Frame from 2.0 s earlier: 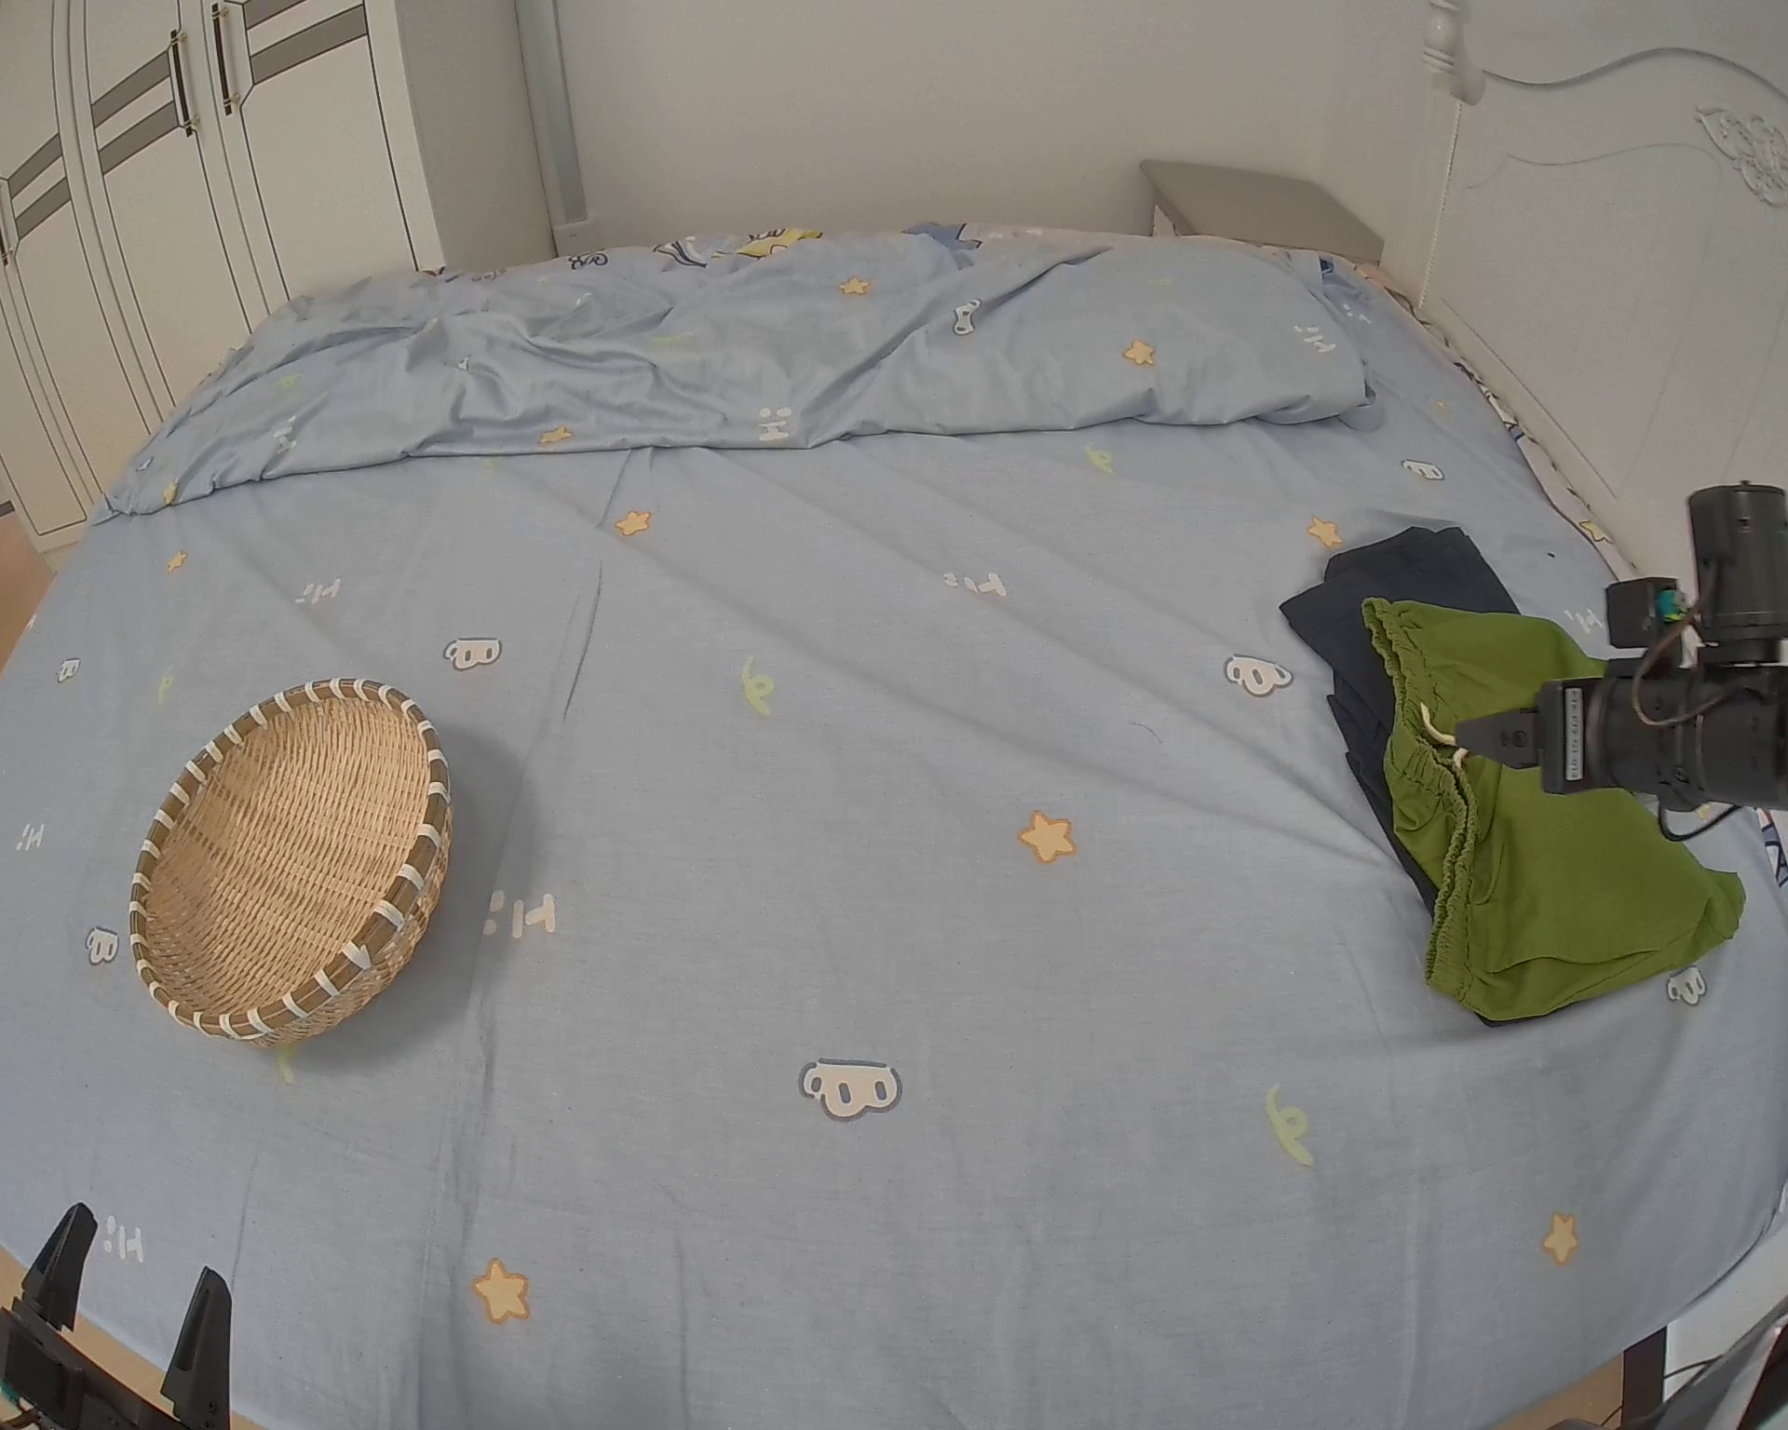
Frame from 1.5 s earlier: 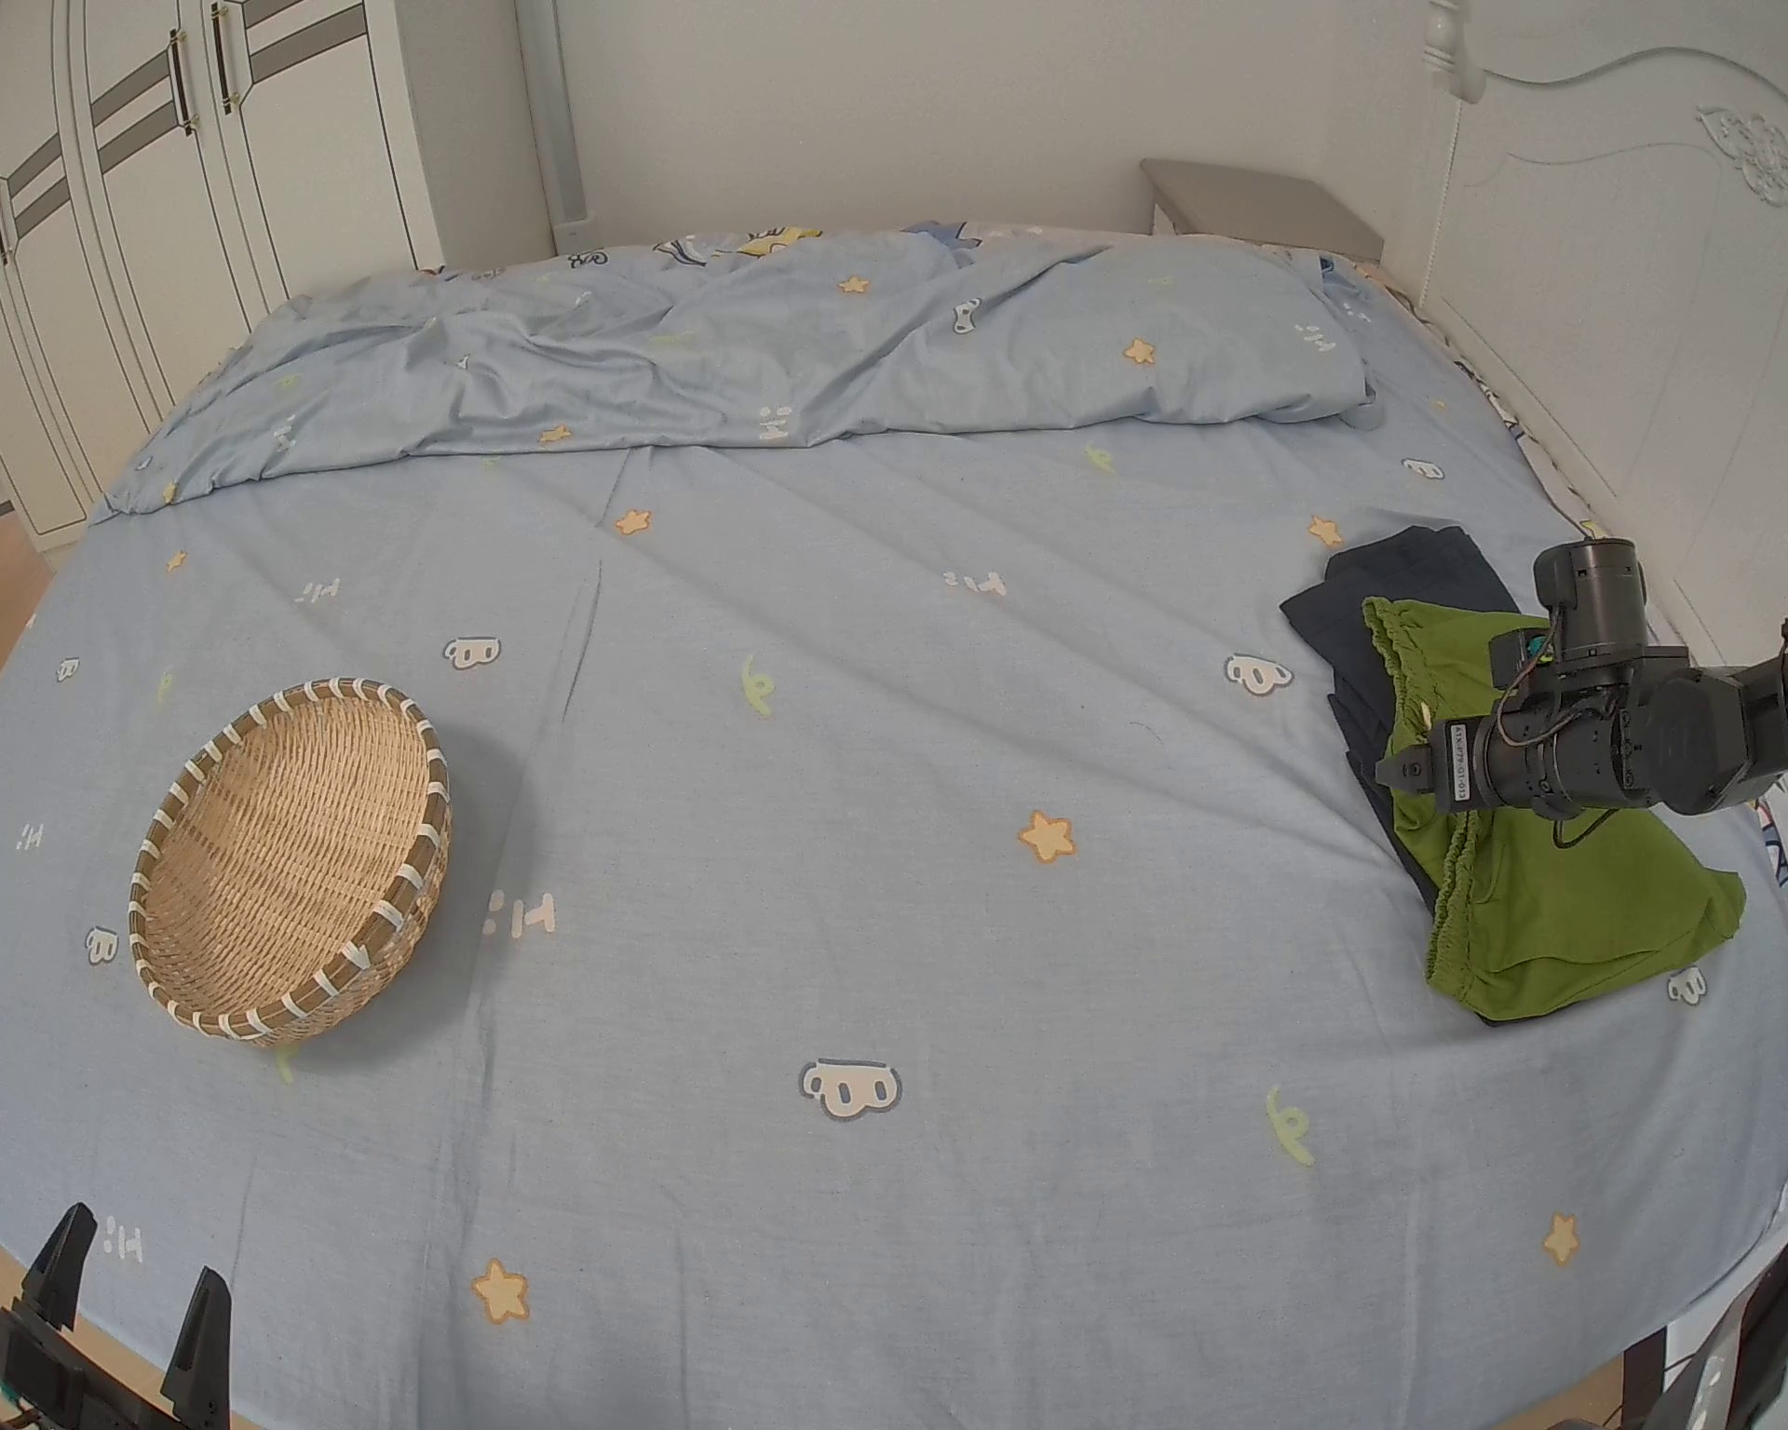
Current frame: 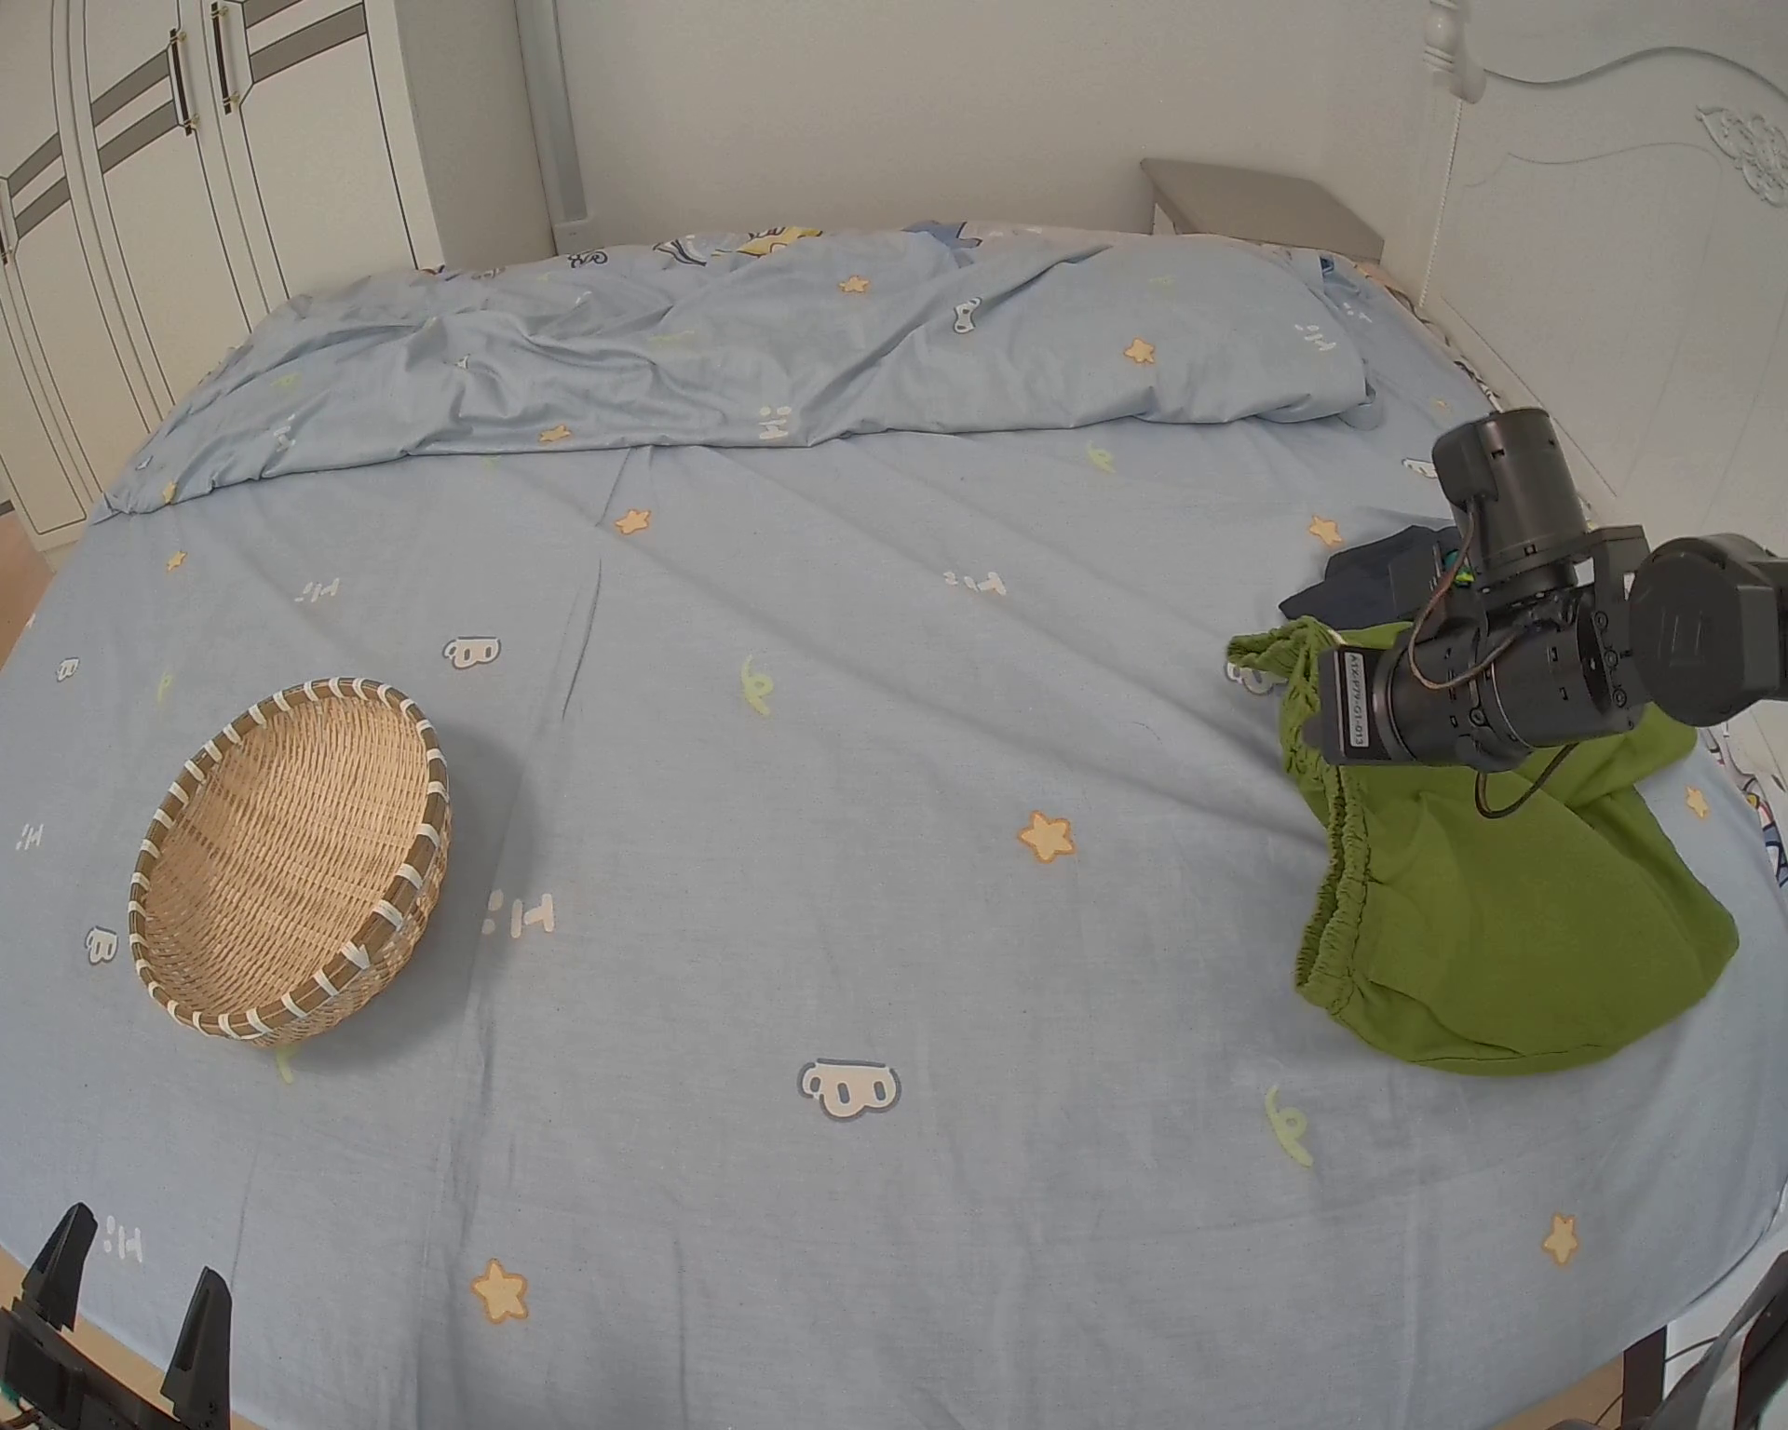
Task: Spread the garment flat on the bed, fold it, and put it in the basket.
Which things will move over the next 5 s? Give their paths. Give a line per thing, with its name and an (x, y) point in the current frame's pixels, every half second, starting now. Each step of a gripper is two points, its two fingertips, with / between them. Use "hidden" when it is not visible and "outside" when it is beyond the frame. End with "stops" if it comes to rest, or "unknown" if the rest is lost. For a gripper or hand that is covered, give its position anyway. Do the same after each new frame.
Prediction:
green drawstring shorts: (1495, 852) (1343, 896) (1191, 939) (1039, 983) (1039, 983) (1039, 983) (1039, 983) (1039, 983) (1039, 983) (1035, 983) (1014, 985)
robot's left gripper: (81, 1199)/(205, 1266) (81, 1199)/(205, 1267) (80, 1199)/(205, 1267) (82, 1199)/(209, 1270) (51, 1170)/(159, 1246) (150, 1101)/(213, 1187) (437, 1115)/(510, 1142) (579, 1169)/(651, 1185) (639, 1194)/(707, 1185) (664, 1184)/(670, 1181) (557, 1142)/(558, 1136)
robot's right gripper: (1300, 733)/(1311, 733) (957, 664)/(974, 666) (654, 692)/(730, 696) (591, 817)/(813, 808) (1010, 735)/(1187, 765) (1341, 725)/(1441, 780) (1406, 789)/(1489, 828) (1396, 845)/(1483, 863) (1388, 863)/(1476, 879) (1384, 888)/(1471, 906) (1447, 1027)/(1512, 1040)

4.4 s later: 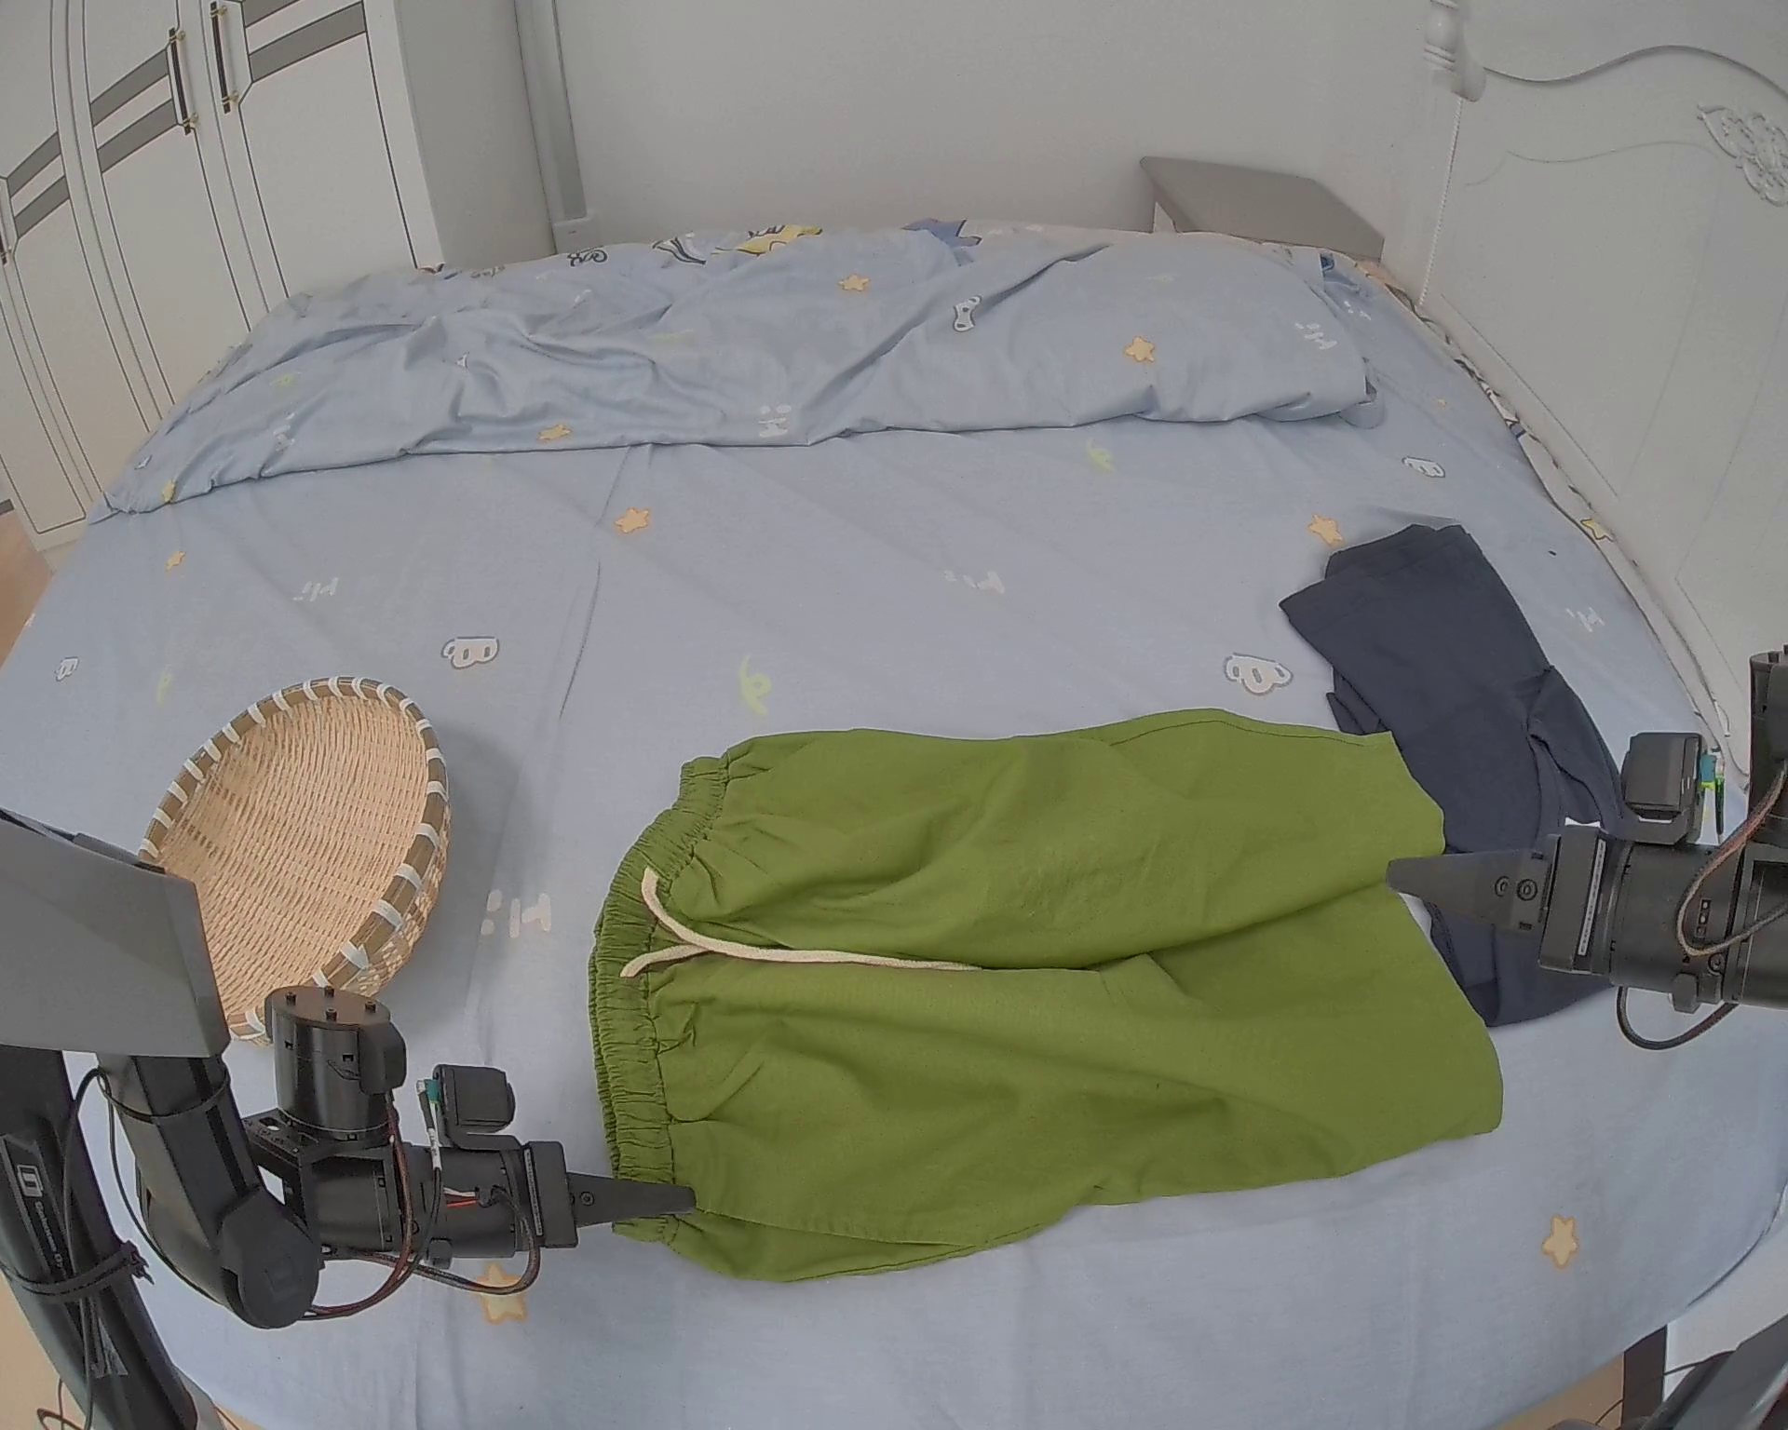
green drawstring shorts: (1039, 983) (1020, 984) (999, 986) (997, 986) (997, 986) (997, 989) (997, 991) (990, 1025) (979, 1079) (963, 1119) (956, 1126)
robot's left gripper: (671, 1189)/(681, 1187) (575, 1152)/(577, 1146) (545, 1136)/(547, 1131) (545, 1130)/(546, 1125) (549, 1134)/(550, 1129) (553, 1138)/(554, 1133) (551, 1136)/(552, 1131) (539, 1175)/(540, 1169) (495, 1297)/(500, 1294) (486, 1360)/(493, 1361) (480, 1371)/(517, 1371)
robot's right gripper: (1383, 878)/(1471, 894) (1429, 978)/(1501, 998) (1416, 1151)/(1479, 1149) (1377, 1169)/(1434, 1170) (1356, 1169)/(1410, 1175) (1342, 1152)/(1382, 1177) (1366, 1179)/(1371, 1182) (1396, 1223)/(1400, 1228) (1421, 1253)/(1427, 1255) (1414, 1324)/(1421, 1324) (1379, 1342)/(1442, 1336)

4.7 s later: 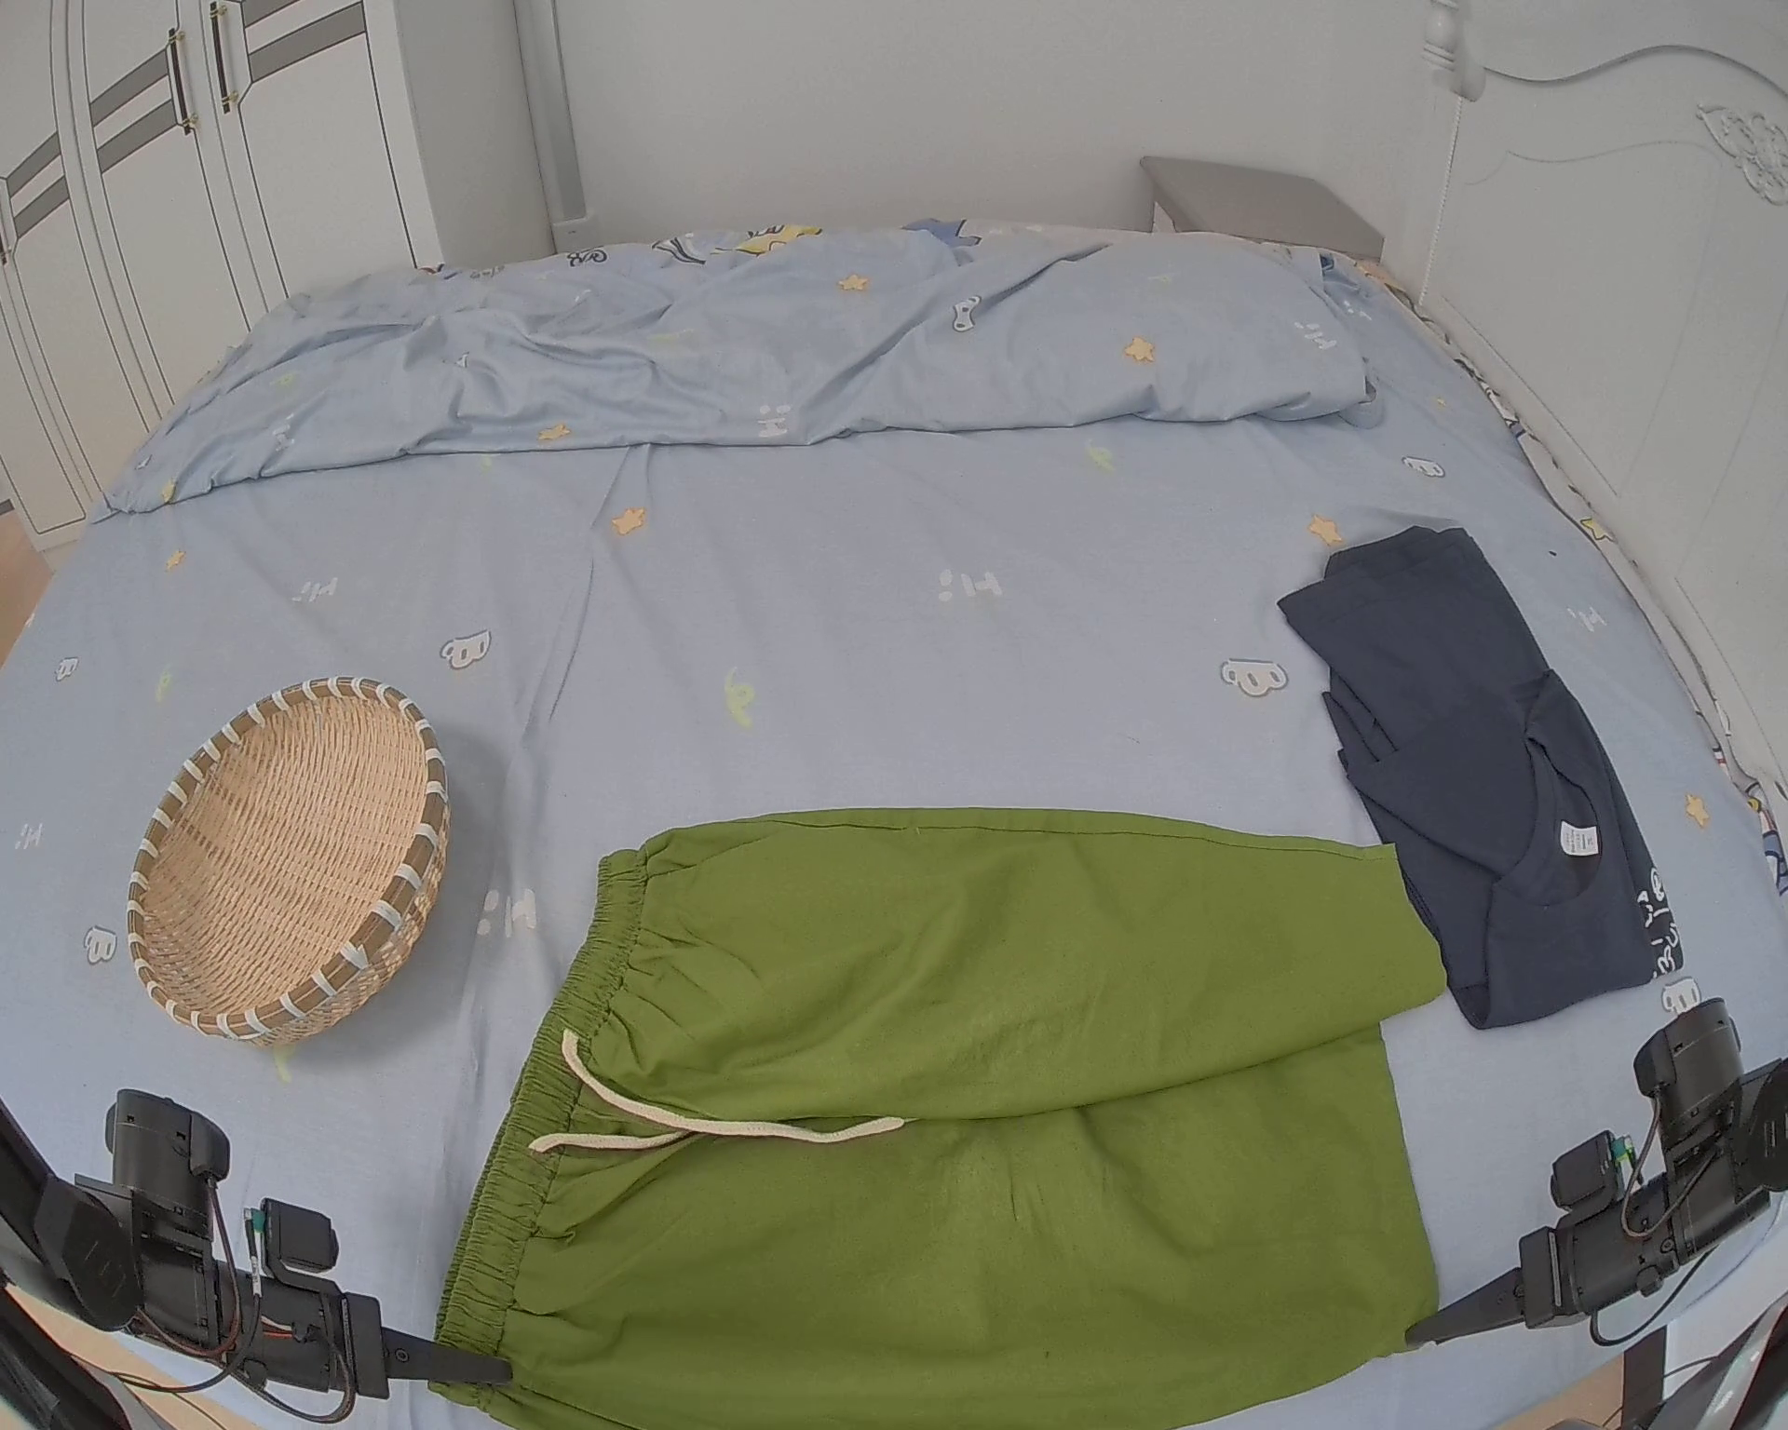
robot's left gripper: (489, 1362)/(496, 1362) (455, 1358)/(514, 1352) (395, 1232)/(443, 1198) (416, 866)/(480, 806) (549, 783)/(625, 724) (586, 850)/(661, 796) (605, 849)/(682, 814) (644, 860)/(654, 856) (619, 828)/(629, 823) (594, 814)/(603, 809) (594, 811)/(604, 806)
robot's right gripper: (1406, 1335)/(1427, 1334) (1385, 1338)/(1447, 1332) (1417, 1224)/(1475, 1209) (1461, 798)/(1515, 802) (1342, 695)/(1408, 706) (1318, 725)/(1385, 735) (1307, 736)/(1374, 745) (1304, 737)/(1372, 746) (1306, 735)/(1374, 744) (1299, 759)/(1368, 773) (1278, 811)/(1347, 825)

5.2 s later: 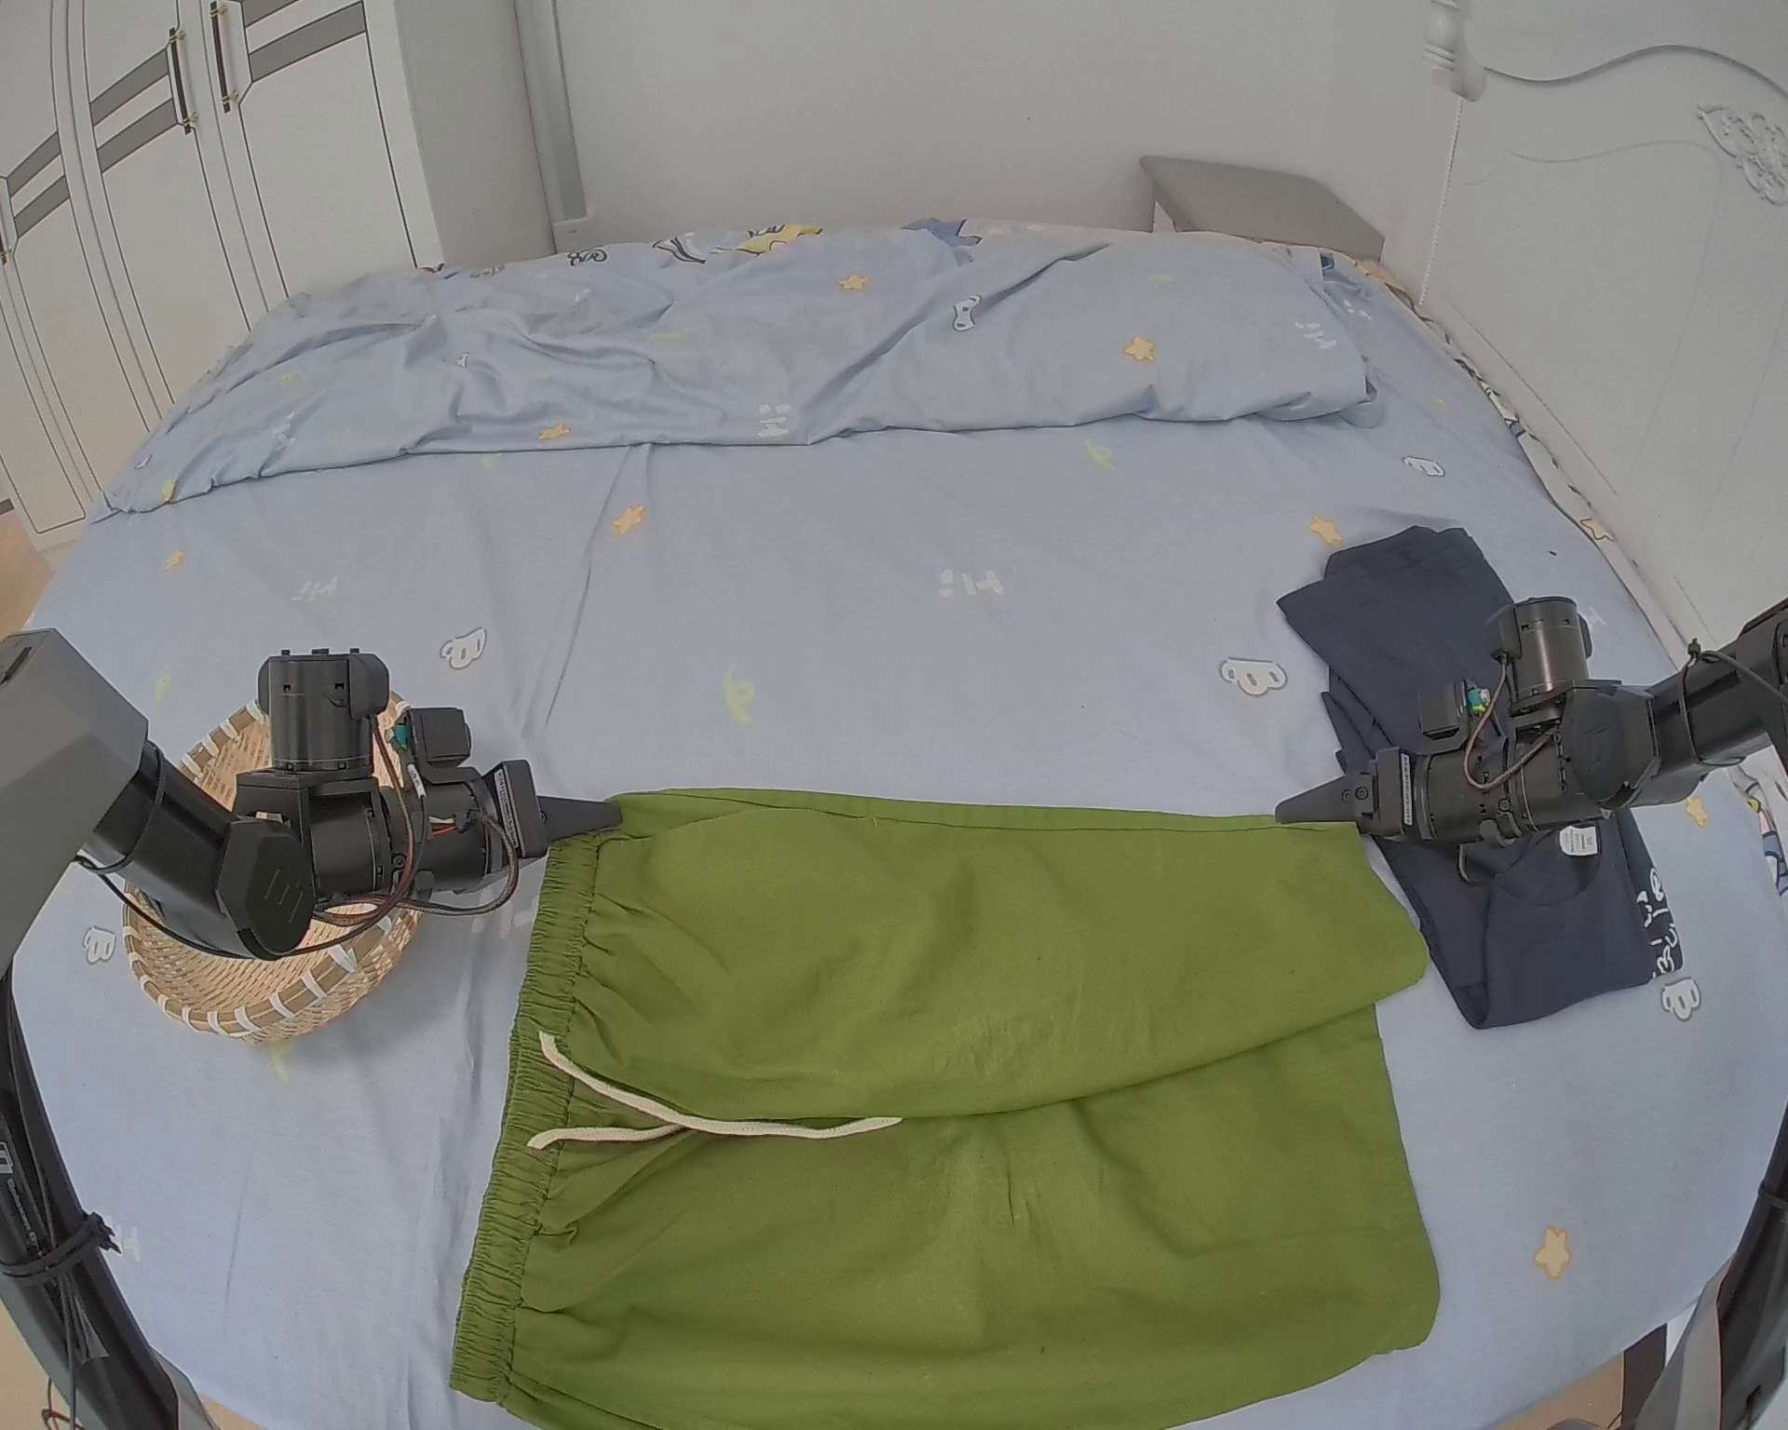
green drawstring shorts: (950, 1114) (950, 1114) (942, 1087) (947, 1072) (953, 1057) (957, 1041) (952, 1024) (941, 1003) (930, 988) (923, 993) (927, 1017)
robot's left gripper: (595, 811)/(605, 806) (595, 810)/(605, 805) (556, 766)/(566, 760) (539, 747)/(548, 742) (540, 748)/(549, 742) (542, 746)/(551, 741) (533, 731)/(542, 726) (513, 712)/(522, 707) (492, 687)/(502, 682) (483, 682)/(492, 676) (473, 688)/(498, 673)
robot's right gripper: (1272, 819)/(1340, 831) (1311, 826)/(1316, 828) (1299, 732)/(1305, 733) (1281, 636)/(1287, 637) (1353, 633)/(1358, 633) (1444, 702)/(1448, 701) (1405, 622)/(1410, 621) (1306, 527)/(1312, 527) (1258, 518)/(1264, 519) (1232, 522)/(1238, 522) (1196, 543)/(1221, 544)

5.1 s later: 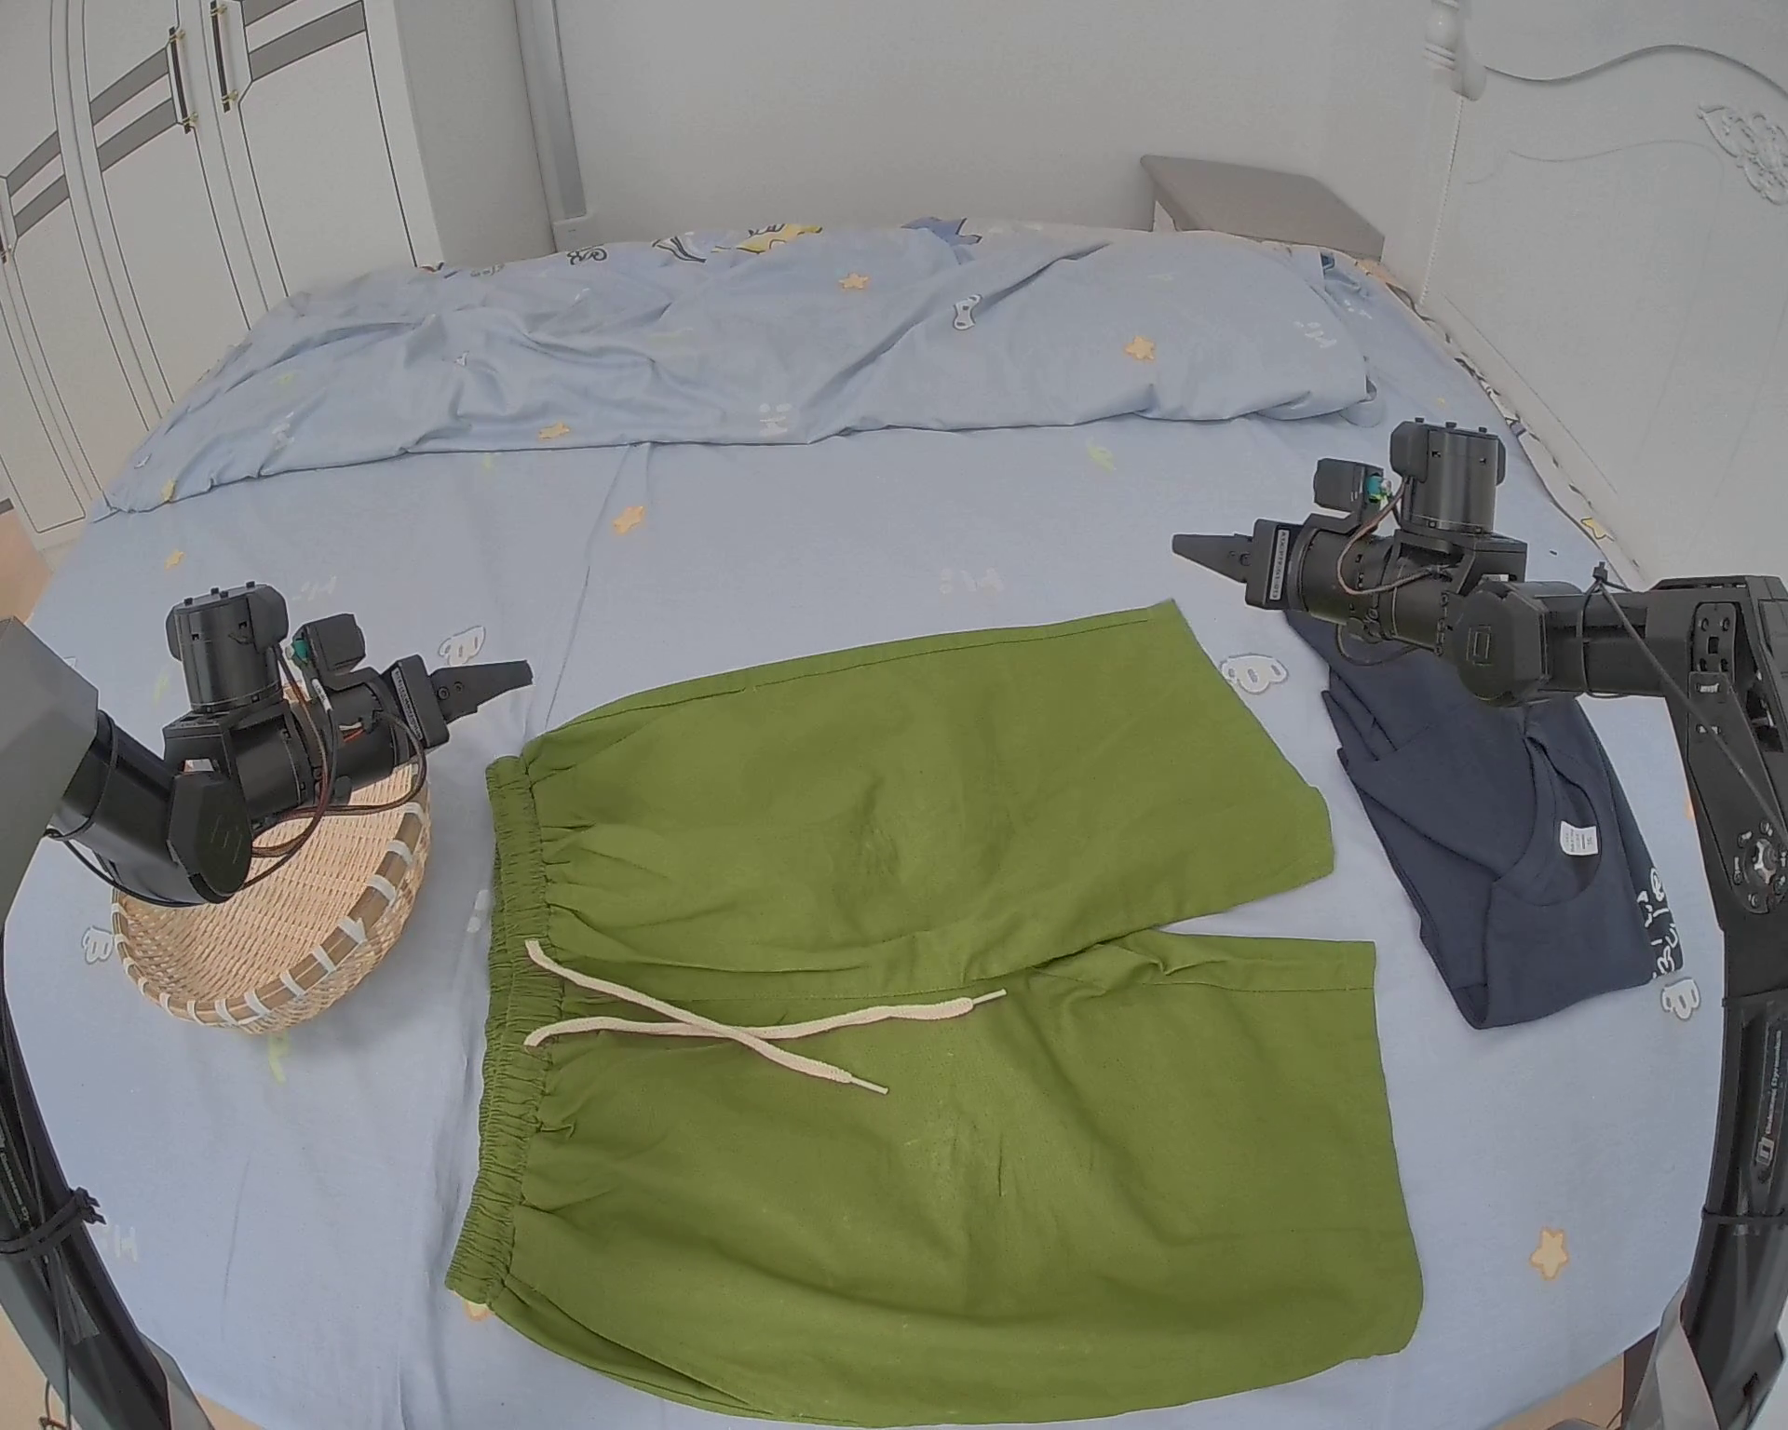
robot's left gripper: (464, 696)/(514, 666) (460, 691)/(528, 651) (430, 821)/(497, 771) (409, 1227)/(471, 1181) (425, 1288)/(494, 1260) (464, 1263)/(521, 1234) (495, 1255)/(501, 1251) (475, 1254)/(480, 1250) stops
robot's right gripper: (1169, 549)/(1227, 550) (1166, 554)/(1252, 562) (1255, 707)/(1340, 732) (1323, 975)/(1406, 982) (1343, 992)/(1423, 993) (1342, 994)/(1423, 995) (1344, 1027)/(1425, 1026) (1360, 1307)/(1443, 1260) (1334, 1375)/(1402, 1332) (1302, 1359)/(1363, 1323) (1289, 1397)/(1344, 1359)

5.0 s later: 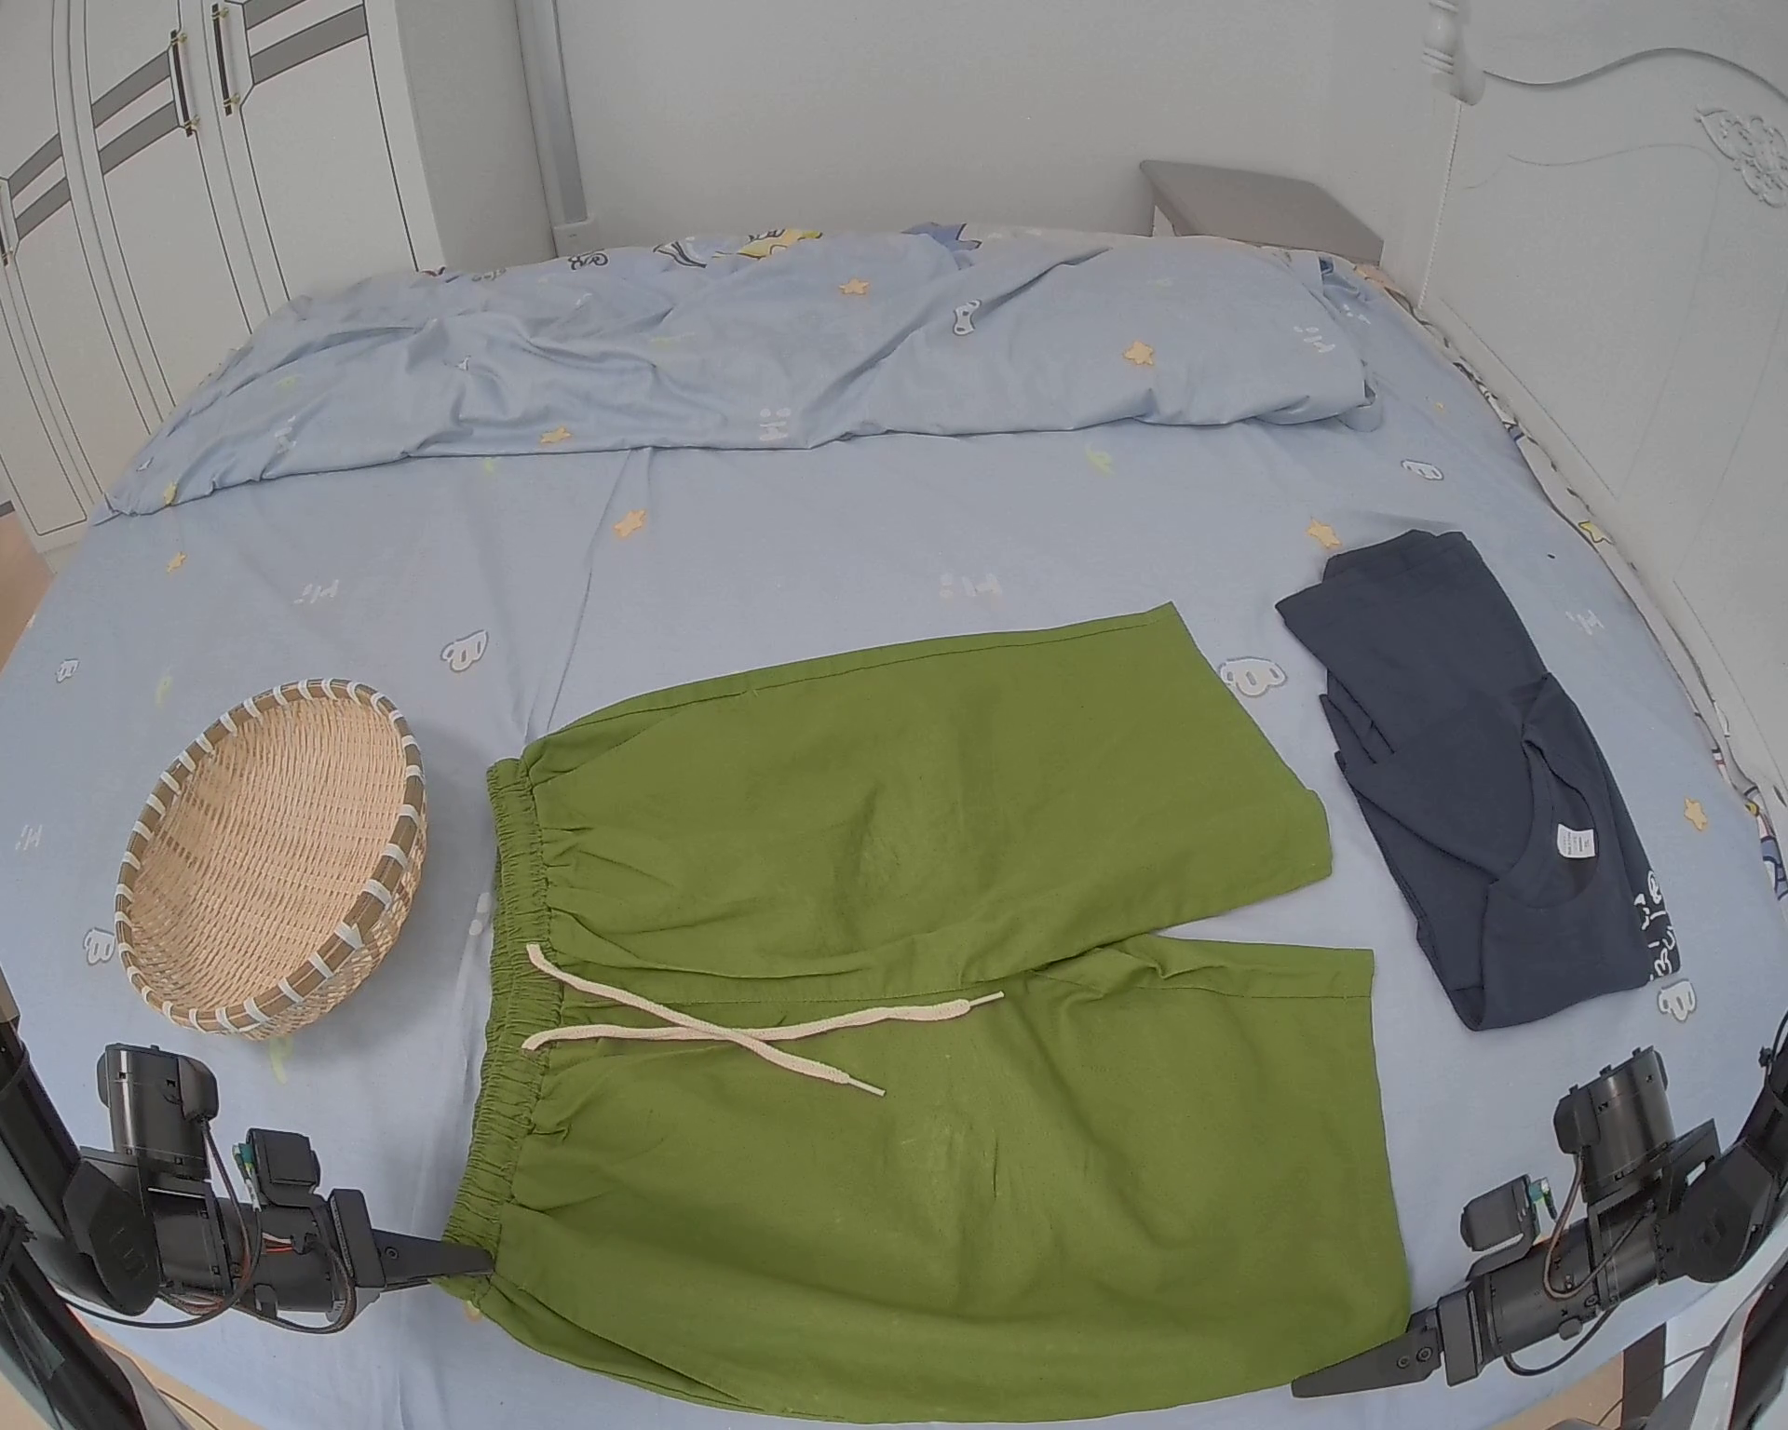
green drawstring shorts: (928, 1022) (928, 1022) (930, 1028) (930, 1017) (932, 945) (934, 873) (934, 813) (925, 799) (915, 785) (902, 799) (891, 816)
robot's left gripper: (472, 1254)/(478, 1249) (470, 1255)/(475, 1251) (470, 1262)/(475, 1258) (454, 1208)/(459, 1202) (431, 1013)/(436, 1003) (435, 810)/(441, 797) (440, 761)/(445, 747) (424, 734)/(429, 721) (438, 729)/(443, 717) (451, 731)/(457, 719) (443, 785)/(490, 682)
robot's right gripper: (1289, 1397)/(1344, 1359) (1333, 1386)/(1341, 1382) (1351, 1390)/(1355, 1388) (1387, 1321)/(1391, 1318) (1439, 998)/(1442, 997) (1406, 718)/(1409, 720) (1344, 595)/(1348, 598) (1288, 558)/(1293, 561) (1262, 552)/(1266, 555) (1221, 618)/(1225, 621) (1172, 634)/(1239, 667)

